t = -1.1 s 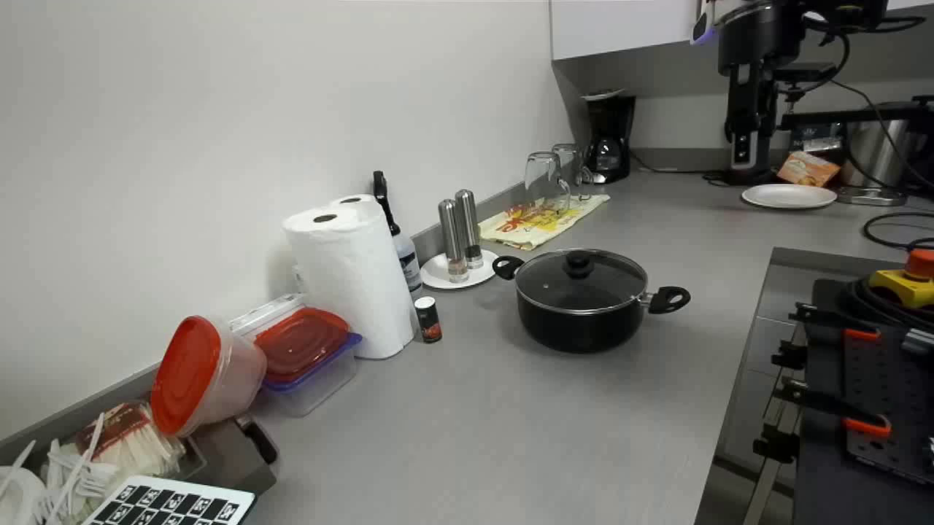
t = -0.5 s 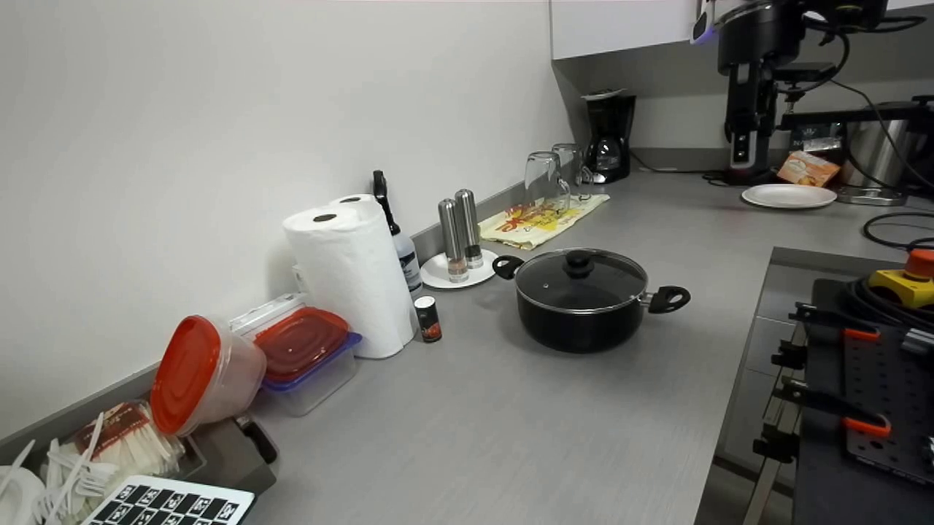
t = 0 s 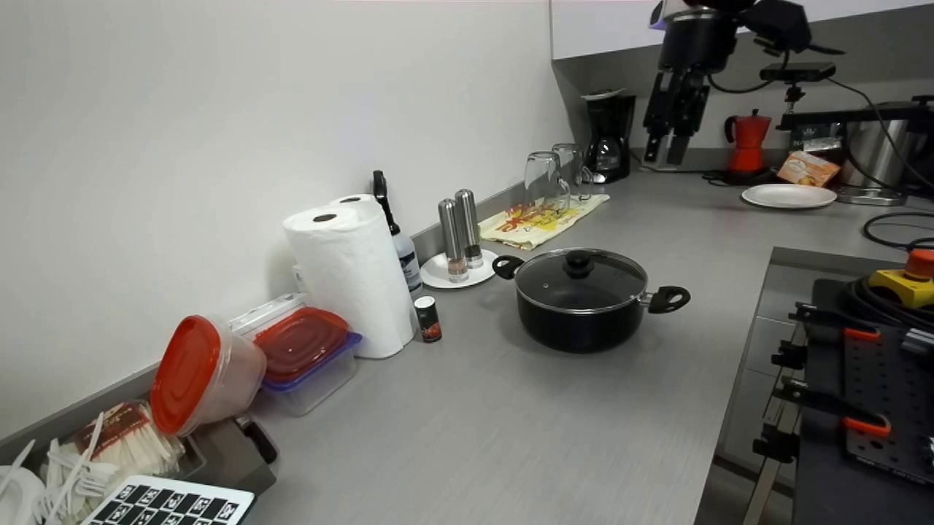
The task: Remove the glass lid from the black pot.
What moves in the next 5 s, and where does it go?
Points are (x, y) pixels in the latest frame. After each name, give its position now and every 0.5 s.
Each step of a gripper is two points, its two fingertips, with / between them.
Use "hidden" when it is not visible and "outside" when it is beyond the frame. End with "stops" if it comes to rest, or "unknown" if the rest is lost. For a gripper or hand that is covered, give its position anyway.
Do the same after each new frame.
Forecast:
glass lid with black knob: (581, 280) (581, 280) (581, 280) (581, 280) (582, 280) (582, 279) (571, 267) (553, 253) (534, 300) (518, 388) (477, 439)
gripper: (671, 165)/(650, 168) (591, 183)/(563, 194) (584, 208)/(554, 224) (590, 233)/(560, 252) (593, 245)/(562, 264) (588, 255)/(570, 265) (585, 252)/(568, 262) (560, 224)/(542, 233) (537, 260)/(522, 275) (517, 340)/(504, 365) (482, 387)/(465, 415)

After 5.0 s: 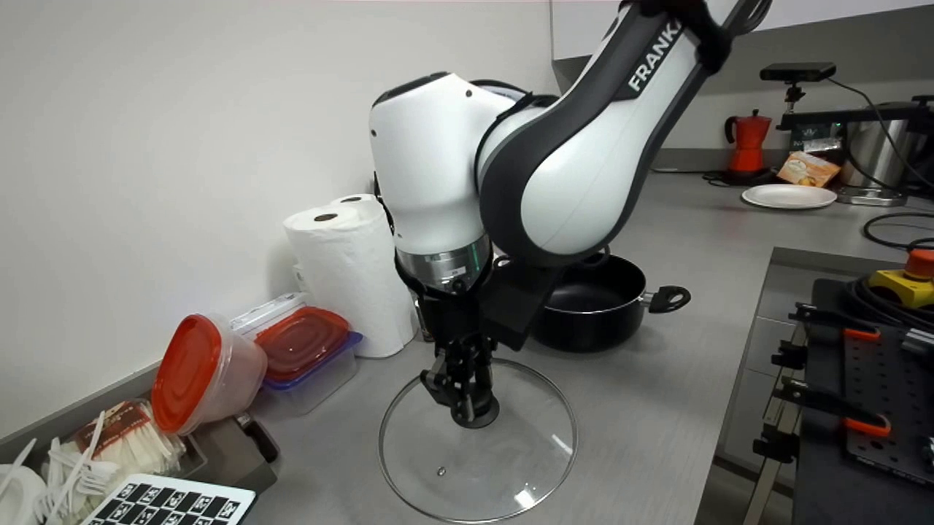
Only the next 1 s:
glass lid with black knob: (477, 439) (469, 458) (461, 478)
gripper: (482, 387)/(465, 415) (476, 424)/(459, 452) (461, 441)/(443, 471)

